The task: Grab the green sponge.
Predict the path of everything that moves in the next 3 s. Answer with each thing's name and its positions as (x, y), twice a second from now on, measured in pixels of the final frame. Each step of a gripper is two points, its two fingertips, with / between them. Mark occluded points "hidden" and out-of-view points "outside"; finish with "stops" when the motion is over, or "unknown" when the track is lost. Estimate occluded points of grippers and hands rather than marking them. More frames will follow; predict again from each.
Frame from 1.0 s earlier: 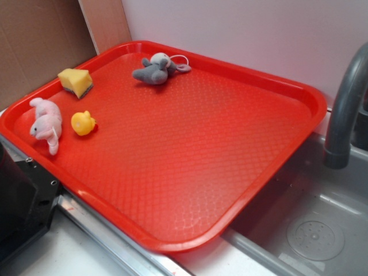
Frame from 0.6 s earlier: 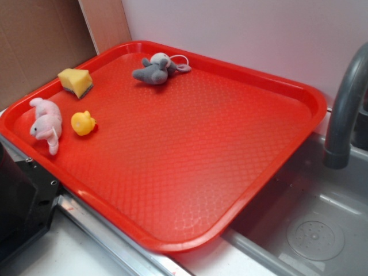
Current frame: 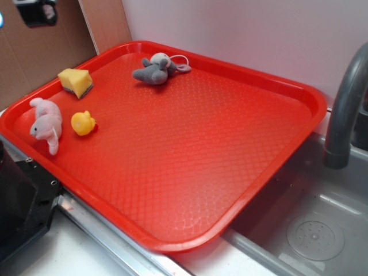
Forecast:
yellow sponge with green scouring pad: (76, 83) (76, 83) (76, 83) (78, 82) (88, 79) (66, 53) hidden
robot's right gripper: (6, 38)/(50, 36) (29, 60)/(70, 50) (33, 64)/(73, 53) (64, 82)/(100, 69) (81, 97)/(105, 90) (62, 50)/(86, 48) outside/(118, 0)

